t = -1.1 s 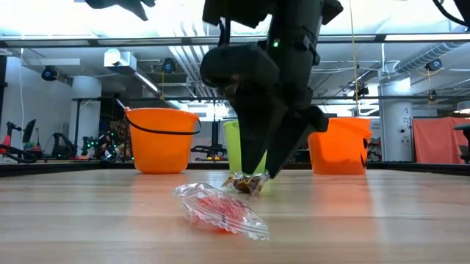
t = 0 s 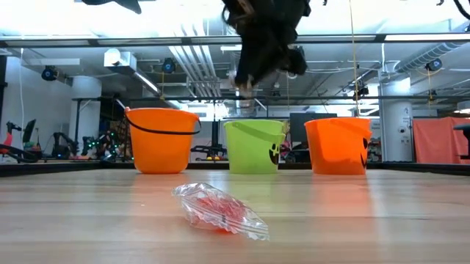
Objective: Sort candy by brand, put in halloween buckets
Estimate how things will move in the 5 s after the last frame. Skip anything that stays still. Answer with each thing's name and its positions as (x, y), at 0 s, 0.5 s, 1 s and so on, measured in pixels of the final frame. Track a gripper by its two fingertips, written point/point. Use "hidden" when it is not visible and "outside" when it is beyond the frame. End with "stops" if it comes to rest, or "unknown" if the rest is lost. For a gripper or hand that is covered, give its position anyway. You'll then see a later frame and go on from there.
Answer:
gold and brown wrapped candy: (242, 83) (253, 98) hidden hidden hidden hidden hidden hidden hidden hidden hidden
red candy in clear wrapper: (220, 210) (220, 210) (220, 210) (220, 210) (204, 204) (187, 153) (187, 78) hidden hidden hidden hidden
robot's left gripper: (140, 12)/outside (143, 20)/(144, 3) (165, 41)/(155, 32) (194, 129)/(166, 134) (203, 215)/(179, 226) (184, 143)/(183, 143) (173, 75)/(173, 75) (146, 114)/(147, 114) (155, 98)/(159, 97) (161, 14)/(165, 6) outside
robot's right gripper: (243, 84)/(247, 87) (255, 96)/(257, 97) (259, 113)/(269, 116) (271, 75)/(281, 82) (279, 55)/(289, 63) (289, 59)/(297, 66) (296, 58)/(303, 65) (297, 58)/(303, 64) (300, 71)/(305, 76) (297, 38)/(297, 50) (337, 22)/(328, 40)

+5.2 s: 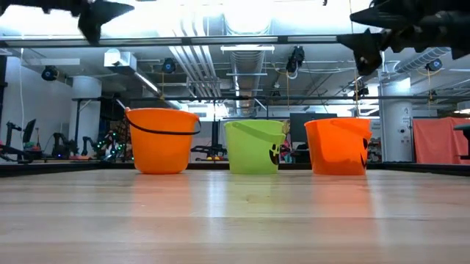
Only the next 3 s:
robot's left gripper: (137, 4)/outside (117, 36)/(114, 26) (124, 75)/(122, 67) (126, 81)/(124, 76) stops
robot's right gripper: (347, 19)/(336, 38) outside/(367, 5) (393, 31)/(373, 47) (392, 35)/(372, 51) stops

